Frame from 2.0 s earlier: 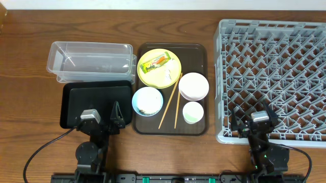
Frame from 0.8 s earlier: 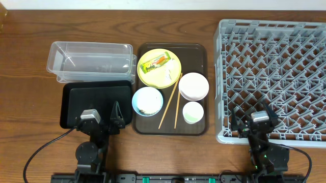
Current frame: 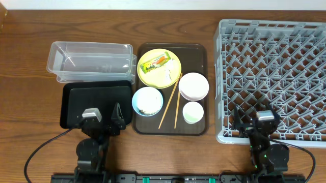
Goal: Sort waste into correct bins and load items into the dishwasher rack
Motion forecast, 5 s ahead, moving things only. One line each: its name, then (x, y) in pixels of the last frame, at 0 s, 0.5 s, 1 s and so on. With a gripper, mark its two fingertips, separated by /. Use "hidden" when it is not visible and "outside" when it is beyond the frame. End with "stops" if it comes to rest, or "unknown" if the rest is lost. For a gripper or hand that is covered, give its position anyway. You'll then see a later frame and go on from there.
robot's left gripper: (93, 106)/(117, 104) (93, 100)/(118, 96) (97, 99)/(122, 94) (114, 70)/(137, 69) (147, 56)/(168, 60) (161, 71)/(176, 75) (164, 75)/(173, 77) (167, 80)/(171, 81) (162, 67)/(163, 68) (118, 62)/(119, 61) (109, 59)/(120, 53)
robot's right gripper: (235, 106)/(264, 102) (239, 99)/(268, 96) (233, 89)/(261, 85) (229, 88)/(256, 83) stops

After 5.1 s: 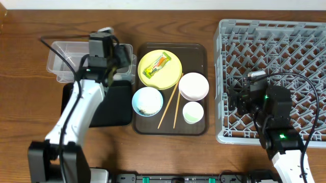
green snack wrapper: (157, 65) (157, 65) (157, 65) (157, 65) hidden hidden hidden (114, 67) stops
robot's left gripper: (112, 53)/(126, 50) (146, 54)/(161, 63) (152, 64)/(165, 73) (152, 68)/(163, 75) (157, 69)/(158, 69) (145, 56)/(146, 56) (106, 63)/(109, 60) (114, 61)/(124, 56) (148, 81)/(164, 82) (156, 95)/(169, 95) (159, 97)/(165, 97)

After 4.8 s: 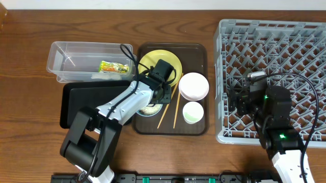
light blue bowl: (147, 101) (147, 101) (146, 99) (131, 95) (117, 95) (112, 91) (113, 90) (114, 91) (112, 90) (111, 87) (115, 88)
white rice: (149, 105) (148, 104) (147, 102) (132, 99) (114, 100) (106, 105) (108, 107) stops
robot's left gripper: (158, 97)/(166, 97) (162, 100)/(163, 100) (161, 100)/(161, 100) (146, 91)/(146, 91) (122, 86)/(123, 86) (110, 82)/(110, 82) (107, 80)/(107, 80) (107, 80)/(107, 80) (106, 80)/(106, 80) stops

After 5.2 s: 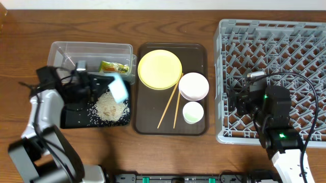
light blue bowl: (117, 88) (145, 97) (151, 100) stops
white cup: (193, 112) (193, 112) (193, 112) (193, 112) (193, 113) (190, 111) (184, 85) (182, 64) (196, 77) stops
robot's left gripper: (114, 79)/(114, 79) (156, 95)/(157, 95) (165, 101)/(167, 102) (162, 98)/(170, 99) (178, 96)/(187, 100) (186, 110)/(186, 111) (167, 76)/(168, 76) (177, 66)/(177, 66) (189, 77)/(189, 77) (190, 79)/(191, 79) (191, 80)/(191, 80)
robot's right gripper: (228, 91)/(253, 85) (228, 91)/(254, 85) (227, 91)/(253, 85) (228, 90)/(253, 85) (228, 91)/(253, 85) (228, 90)/(253, 85) (229, 82)/(256, 77) (199, 93)/(213, 77) (197, 91)/(205, 69) (198, 92)/(203, 69) (195, 92)/(199, 72)

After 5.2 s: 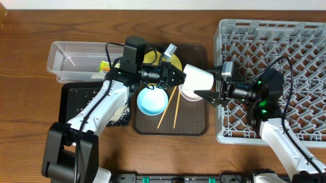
white cup: (198, 79) (200, 77) (204, 74) (215, 70) (258, 78) (270, 89) (268, 90) (264, 89) stops
robot's left gripper: (191, 80)/(191, 80) (190, 80)/(192, 79) (166, 77)/(170, 75) (143, 77)/(148, 76) (129, 75)/(136, 74) (128, 75)/(135, 74) (128, 76)/(135, 75) stops
robot's right gripper: (195, 91)/(199, 73) (195, 90)/(199, 74) (199, 85)/(205, 74) (209, 79)/(220, 73) (252, 82)/(268, 83) (268, 91)/(284, 95) (262, 91)/(276, 94) (259, 90)/(276, 95) (258, 92)/(277, 96) (259, 86)/(276, 91) (261, 86)/(274, 90)

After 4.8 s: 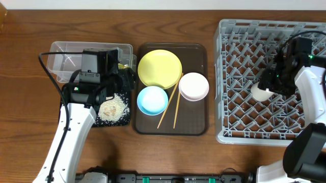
robot's left gripper: (126, 77)/(137, 75) (126, 77)/(137, 75) (126, 77)/(137, 75) (126, 77)/(137, 75) (126, 77)/(137, 75) (126, 78)/(137, 76) (112, 90)/(124, 87) (97, 97)/(109, 92) stops
robot's right gripper: (261, 86)/(274, 90) (261, 87)/(274, 91) (267, 90)/(281, 93) (266, 92)/(280, 95) (262, 91)/(276, 95) (260, 90)/(278, 95) (235, 64)/(249, 62) (189, 71)/(200, 58) (194, 82)/(202, 73) (199, 83)/(202, 79) (201, 82)/(201, 82)

